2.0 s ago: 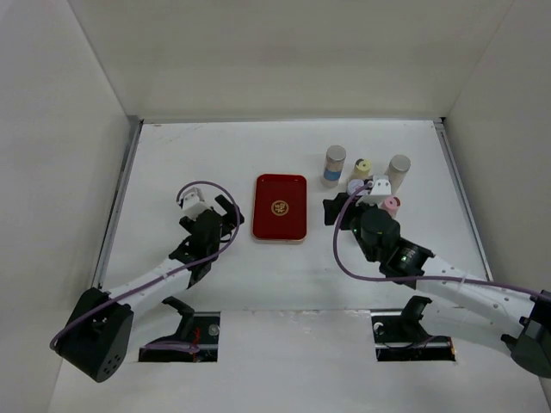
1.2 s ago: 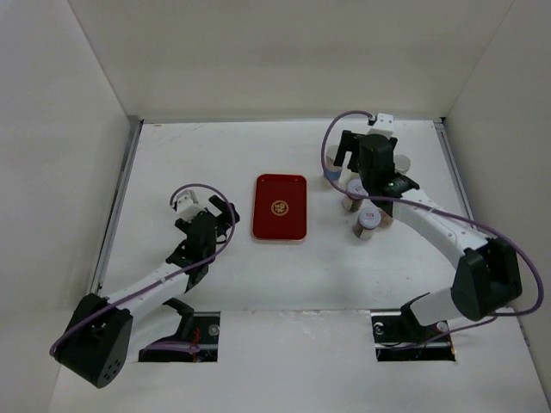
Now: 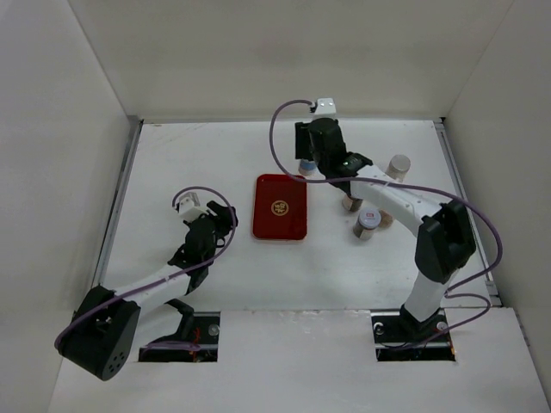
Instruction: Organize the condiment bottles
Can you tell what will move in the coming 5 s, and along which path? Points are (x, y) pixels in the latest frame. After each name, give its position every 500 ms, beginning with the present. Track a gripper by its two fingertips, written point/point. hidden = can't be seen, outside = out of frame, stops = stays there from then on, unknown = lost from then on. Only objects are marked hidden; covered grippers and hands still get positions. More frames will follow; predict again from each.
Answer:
tall blue-label bottle with silver lid: (308, 156) (271, 169) (267, 173) stops
short dark jar with white lid: (354, 195) (354, 195) (354, 195) (354, 195) (354, 195) (352, 195) (318, 181) (296, 182) stops
robot's right gripper: (301, 142)/(321, 140) (261, 157)/(280, 153) (253, 161)/(277, 156) (301, 163)/(331, 162) (342, 189)/(371, 193) (346, 188)/(366, 190) (314, 173)/(335, 173) (288, 176)/(307, 175) (287, 163)/(313, 162) (352, 198)/(382, 205) (358, 213)/(381, 219)

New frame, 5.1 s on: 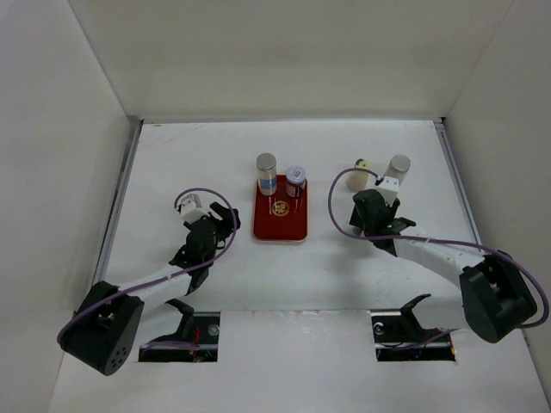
short dark jar with white lid: (367, 224) (306, 207) hidden (270, 199) stops
pink-capped shaker: hidden (387, 213) hidden (387, 213) hidden (387, 213) (356, 210) (294, 219) stops
robot's right gripper: (359, 214)/(380, 219) (307, 196)/(328, 195) (264, 193)/(284, 190) (255, 188)/(281, 183) (344, 176)/(373, 183) (381, 197)/(407, 207) (355, 193)/(371, 197) (290, 211)/(306, 208) (284, 214)/(310, 210) (334, 163)/(362, 170) (347, 161)/(372, 168)

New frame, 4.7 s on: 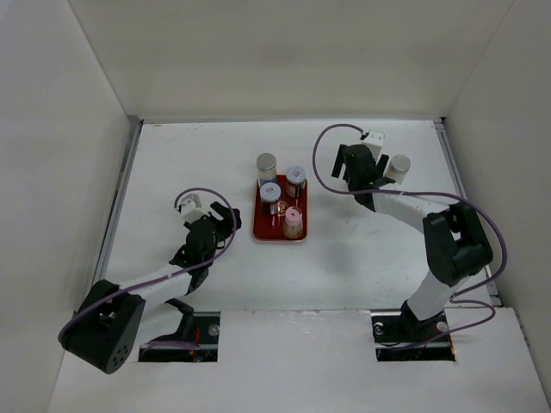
yellow-capped shaker: hidden hidden (341, 170) (264, 205) (264, 213) (264, 220) stops
tall blue-label bottle with silver lid: (394, 176) (394, 176) (394, 176) (394, 176) (394, 176) (394, 176) (394, 176) (386, 176) (345, 182) (300, 193) (293, 197)
robot's right gripper: (343, 165)/(370, 172) (353, 161)/(368, 164) (307, 163)/(324, 163) (268, 189)/(285, 185) (259, 214)/(274, 208) (257, 206)/(285, 197) (393, 143)/(422, 158) (394, 160)/(413, 167) (332, 164)/(353, 165) (287, 183)/(307, 179) (278, 183)/(307, 178)

